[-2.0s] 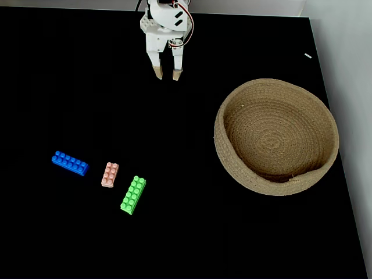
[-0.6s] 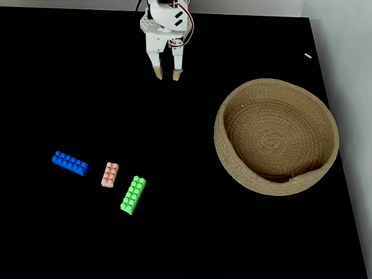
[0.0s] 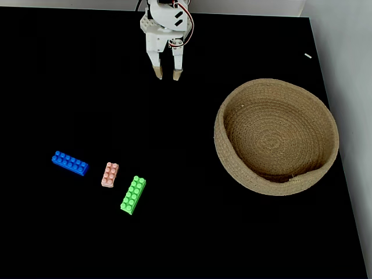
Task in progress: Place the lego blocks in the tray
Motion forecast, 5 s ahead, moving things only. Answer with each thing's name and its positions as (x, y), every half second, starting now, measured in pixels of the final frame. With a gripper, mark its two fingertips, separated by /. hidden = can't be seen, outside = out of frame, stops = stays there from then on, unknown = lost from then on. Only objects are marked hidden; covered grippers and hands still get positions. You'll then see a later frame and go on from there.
white robot gripper: (160, 78)/(176, 80) (160, 78)/(165, 78) (158, 84)/(163, 84) (154, 88)/(172, 90) (141, 106)/(169, 113) (135, 131)/(165, 142) (137, 149)/(169, 160) (132, 163)/(166, 173) (126, 173)/(161, 182) (123, 178)/(157, 188) (123, 182)/(155, 192)

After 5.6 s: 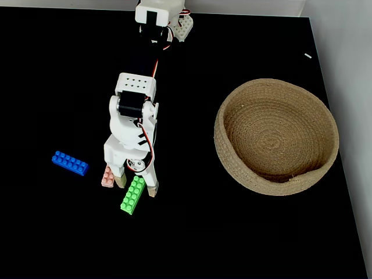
green lego block: (133, 195) (126, 195) (164, 174) (209, 142) (253, 111) stops
white robot gripper: (123, 187)/(152, 196) (122, 187)/(138, 194) (158, 167)/(176, 172) (202, 135)/(233, 130) (246, 103)/(290, 89) (159, 114)/(208, 112) (95, 138)/(135, 147) (94, 155)/(132, 164) (93, 163)/(129, 172) (96, 168)/(125, 176) (103, 174)/(120, 180)

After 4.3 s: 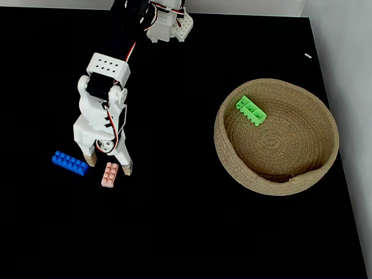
pink lego block: (110, 174) (110, 175) (114, 173) (153, 161) (216, 143) (266, 130) stops
white robot gripper: (93, 166)/(127, 175) (100, 171)/(122, 178) (107, 171)/(123, 177) (137, 154)/(161, 156) (183, 130)/(219, 125) (201, 110)/(246, 102) (109, 110)/(150, 115) (57, 115)/(89, 129) (66, 127)/(82, 146) (74, 138)/(75, 163) (70, 141)/(70, 166)

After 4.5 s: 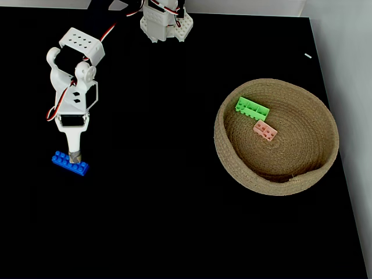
blue lego block: (70, 163) (70, 163) (70, 163) (70, 163) (70, 163) (70, 163) (70, 163) (70, 163) (69, 158) (69, 154) (100, 140)
white robot gripper: (74, 138)/(75, 163) (70, 141)/(70, 166) (67, 143)/(64, 169) (67, 147)/(64, 172) (64, 150)/(72, 175) (65, 151)/(83, 173) (67, 149)/(76, 172) (69, 151)/(71, 174) (69, 151)/(69, 168) (69, 151)/(69, 164) (96, 135)/(104, 149)

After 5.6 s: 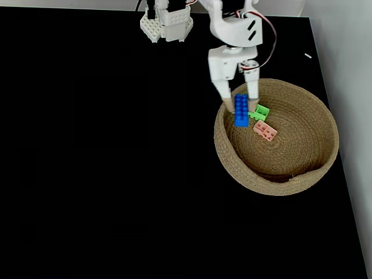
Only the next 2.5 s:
blue lego block: (241, 110) (254, 139) (257, 145) (259, 149) stops
white robot gripper: (232, 112)/(252, 112) (242, 99)/(286, 89) (190, 92)/(209, 87) (159, 87)/(164, 87) (162, 78)/(167, 78) (164, 78)/(170, 78)

